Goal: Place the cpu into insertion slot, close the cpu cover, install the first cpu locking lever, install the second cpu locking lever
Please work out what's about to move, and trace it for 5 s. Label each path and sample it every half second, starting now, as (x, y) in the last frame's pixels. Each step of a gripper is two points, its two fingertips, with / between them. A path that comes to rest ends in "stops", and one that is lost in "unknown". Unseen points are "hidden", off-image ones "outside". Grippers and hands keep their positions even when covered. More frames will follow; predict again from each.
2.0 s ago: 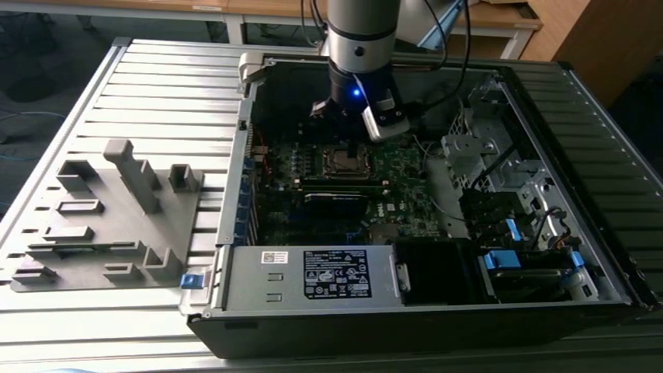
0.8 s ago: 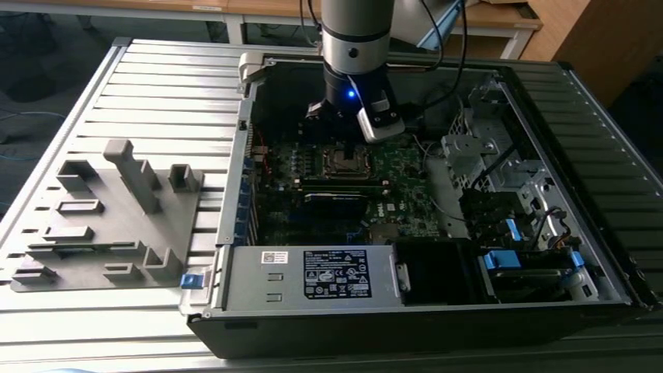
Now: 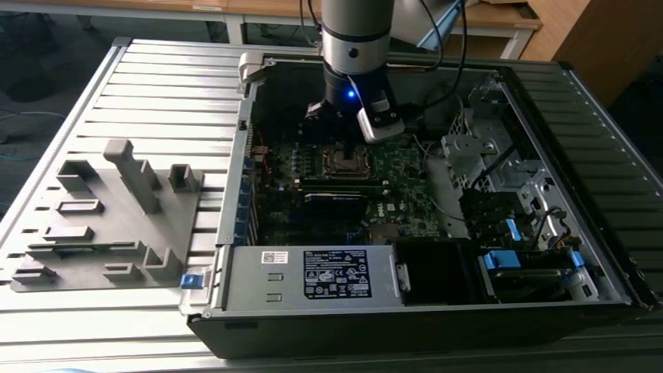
gripper: (352, 153)/(351, 153) (349, 153)/(348, 153) (349, 154)/(348, 154) (349, 155)/(348, 155) (348, 156)/(348, 156) (346, 158)/(345, 158) (344, 158)/(344, 158) stops

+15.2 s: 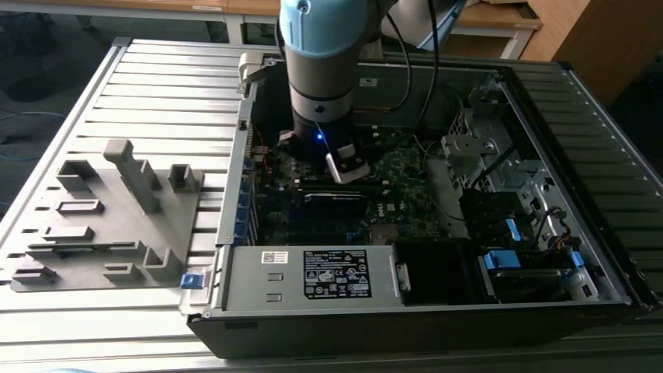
gripper: (326, 167)/(326, 167) (327, 162)/(326, 162) (327, 157)/(327, 157) (327, 156)/(327, 156) (328, 161)/(327, 161) (330, 161)/(330, 161) (337, 160)/(336, 160) (345, 159)/(345, 159) (350, 156)/(349, 156) (350, 151)/(350, 151) (351, 148)/(351, 148)

